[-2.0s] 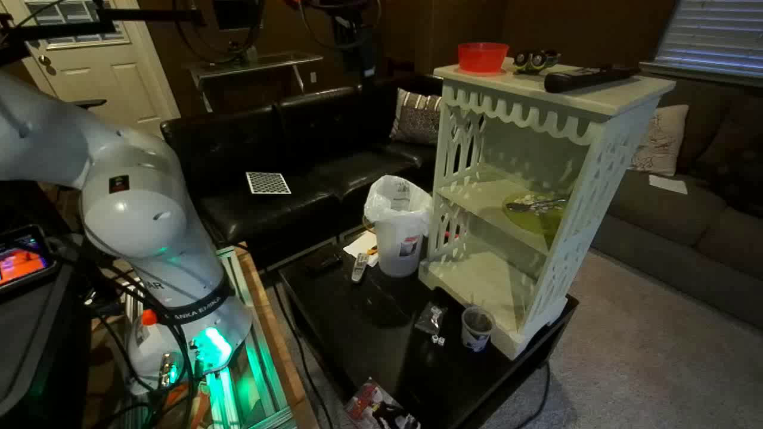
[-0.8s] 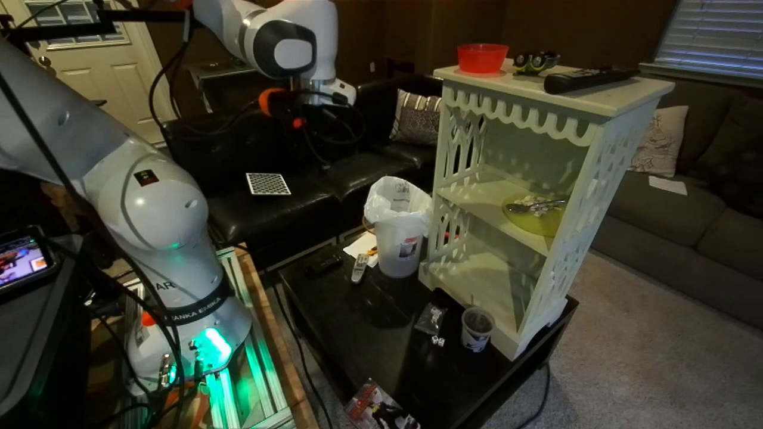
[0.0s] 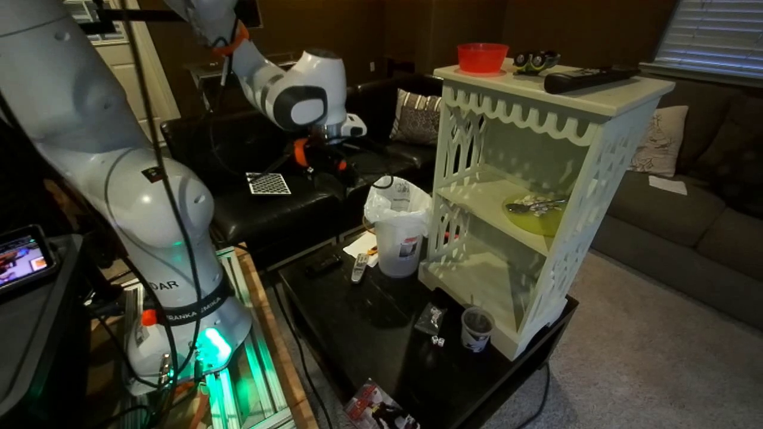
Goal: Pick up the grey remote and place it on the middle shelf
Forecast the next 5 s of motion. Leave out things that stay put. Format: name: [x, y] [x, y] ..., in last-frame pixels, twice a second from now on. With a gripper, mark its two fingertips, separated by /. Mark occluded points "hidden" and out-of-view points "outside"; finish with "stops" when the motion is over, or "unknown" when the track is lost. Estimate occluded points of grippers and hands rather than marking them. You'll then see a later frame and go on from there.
gripper: [348, 195]/[319, 187] [338, 212]/[309, 207] [346, 208]/[318, 205] [359, 228]/[333, 221] [353, 263]/[327, 257] [356, 263]/[331, 259] [365, 264]/[341, 263] [370, 261]/[346, 260] [374, 268]/[351, 262] [356, 265]/[334, 260] [366, 270]/[344, 266]

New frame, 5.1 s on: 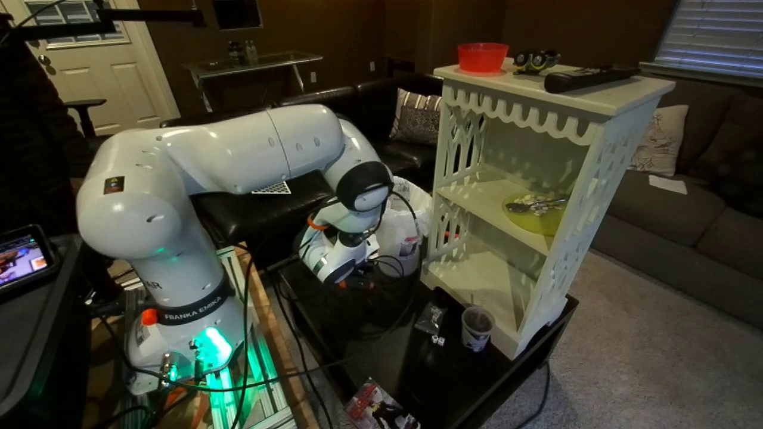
grey remote: hidden hidden hidden hidden hidden hidden hidden [380, 252] [393, 239] [407, 227] [429, 211]
gripper: [366, 271]/[344, 267] [366, 273]/[346, 270] [371, 279]/[349, 275] [366, 279]/[351, 277] [362, 275]/[352, 274] [366, 277]/[355, 273] [364, 274]/[353, 269] [373, 276]/[364, 269] [385, 267]/[378, 258] [387, 241]/[382, 232] [411, 225]/[405, 216]

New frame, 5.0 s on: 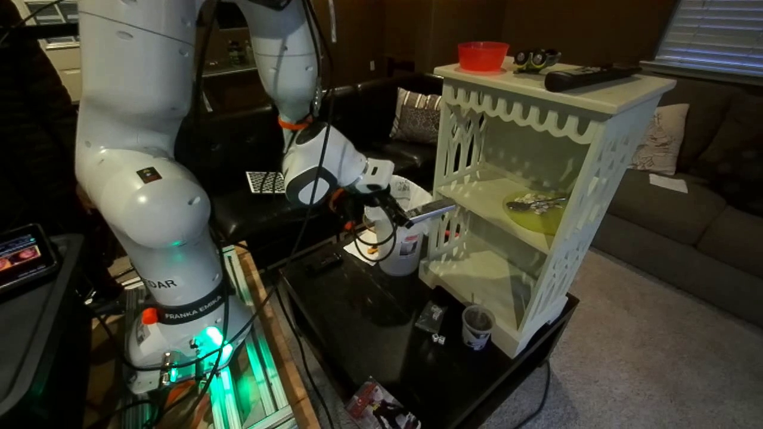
grey remote: [429, 211] [447, 164] [454, 169] [461, 177] [467, 146] [461, 169] [463, 170] [474, 184] [473, 188] stops
gripper: [411, 225]/[405, 216] [434, 183]/[424, 178] [435, 182]/[424, 178] [442, 195]/[429, 189] [451, 160]/[439, 153] [458, 177]/[447, 169] [462, 177]/[451, 170] [479, 193]/[467, 185] [479, 194]/[462, 183] [480, 188]/[454, 175] [452, 204]/[421, 194]

